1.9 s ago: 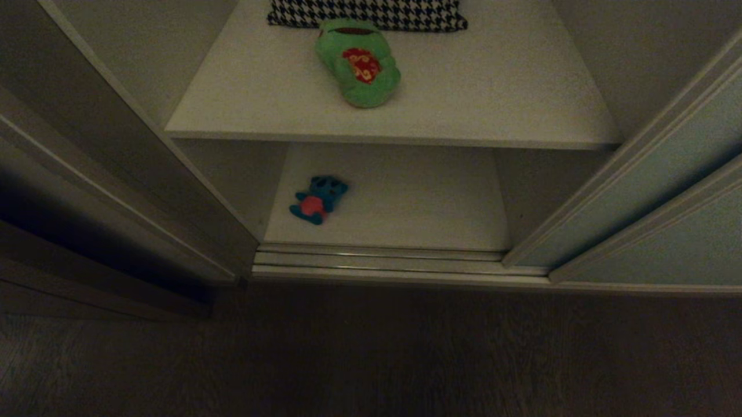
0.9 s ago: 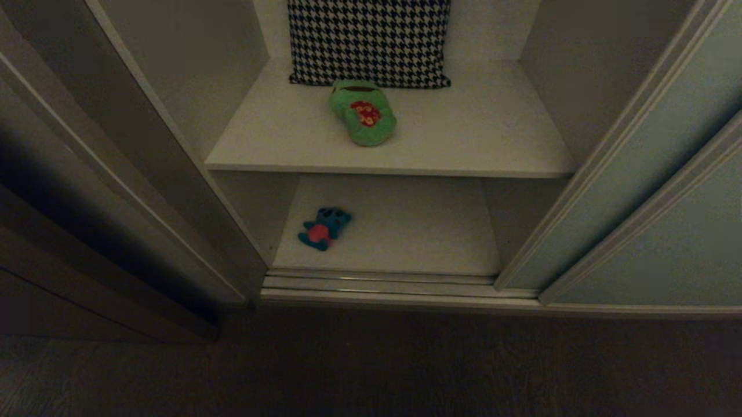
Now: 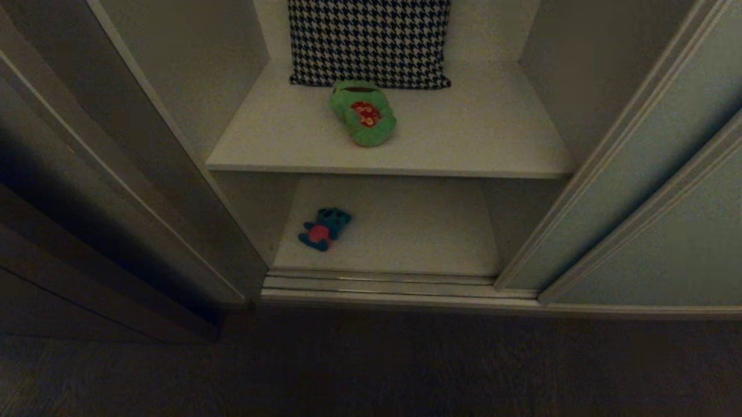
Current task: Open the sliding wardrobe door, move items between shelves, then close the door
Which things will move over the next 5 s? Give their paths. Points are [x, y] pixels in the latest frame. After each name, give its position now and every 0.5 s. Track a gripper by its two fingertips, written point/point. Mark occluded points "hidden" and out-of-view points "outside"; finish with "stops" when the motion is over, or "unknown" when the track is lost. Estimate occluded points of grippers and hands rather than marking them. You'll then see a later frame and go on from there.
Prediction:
green frog plush toy: [363, 112] [363, 112] [363, 112] [365, 110] [364, 110] [364, 110] [363, 110] [365, 110] [363, 106] [346, 105] [305, 115]
robot's left gripper: outside [223, 77]/[224, 77] [316, 142]/[335, 131] [329, 138]/[357, 116] [328, 134]/[361, 106] [327, 137]/[363, 111] [338, 131]/[374, 109] [348, 126]/[376, 115] [362, 125]/[362, 124] [352, 101]/[353, 101] [338, 68]/[339, 68]

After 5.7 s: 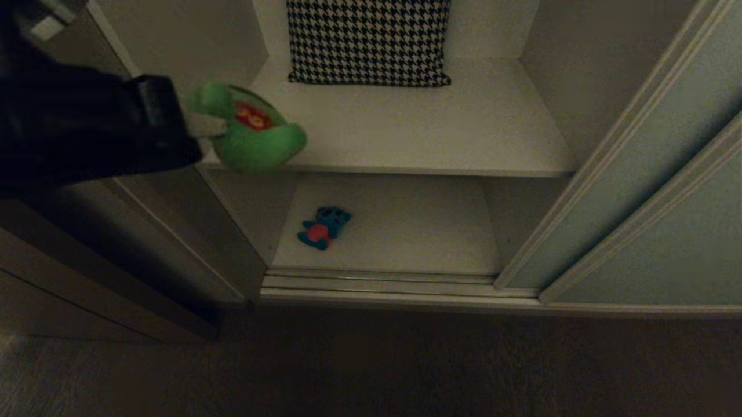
green frog plush toy: [246, 129] [111, 267] [97, 346] [104, 381] [100, 383] stops
robot's left gripper: [220, 127]/[221, 126] [55, 277]/[56, 277] outside outside outside outside stops

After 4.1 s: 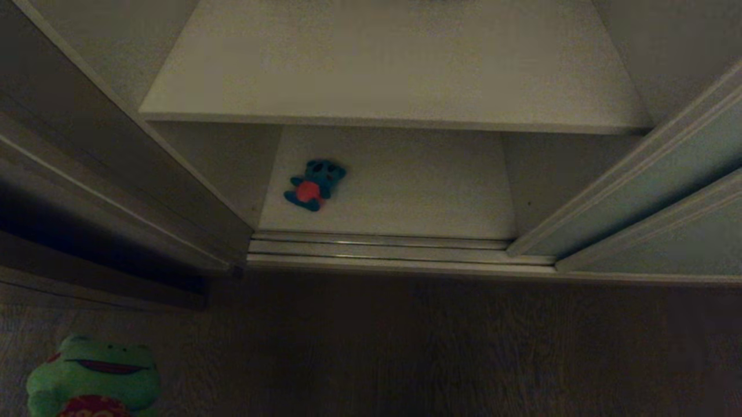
green frog plush toy: [93, 386] [94, 384] [95, 383] [96, 383] [121, 370] [166, 348] [221, 312] [303, 242] [355, 185] [361, 150] [368, 118]
robot's left gripper: outside outside outside outside outside outside [188, 311]/[189, 311] [301, 223]/[302, 223] [341, 178]/[342, 178] [355, 134]/[356, 134] [367, 126]/[368, 126]

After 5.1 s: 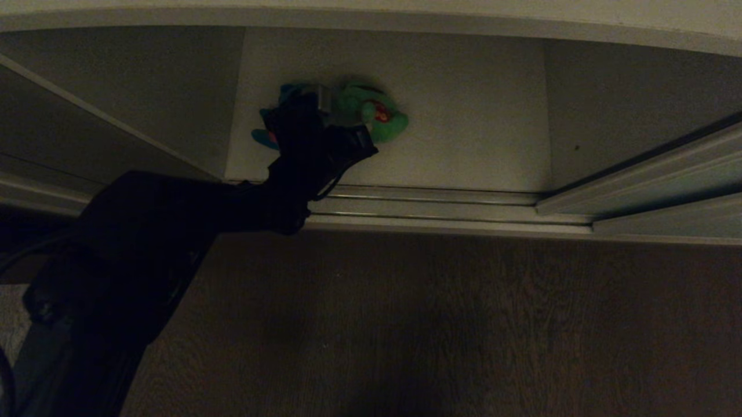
green frog plush toy: [370, 115] [371, 113] [370, 112] [367, 114] [367, 114] [368, 115] [368, 115] [368, 115] [368, 116] [368, 122] [368, 133]
robot's left gripper: [369, 125]/[369, 125] [369, 142]/[370, 142] [353, 141]/[379, 140] [340, 143]/[377, 143] [333, 131]/[363, 130] [304, 163]/[305, 163] [161, 262]/[162, 262] [10, 405]/[11, 405] outside stops

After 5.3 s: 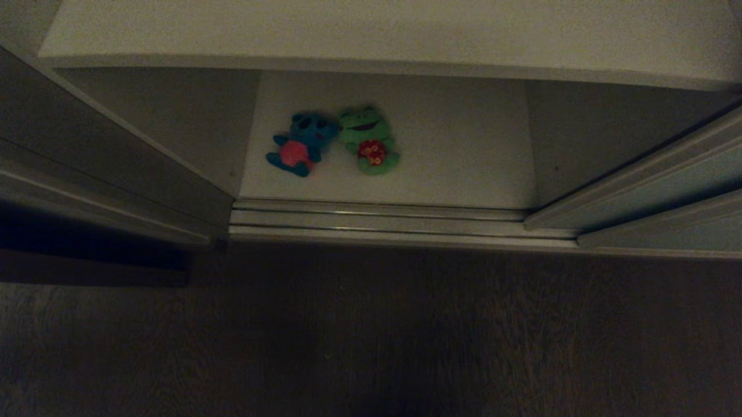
green frog plush toy: [369, 140] [370, 164] [371, 187] [373, 208] [373, 224] stops

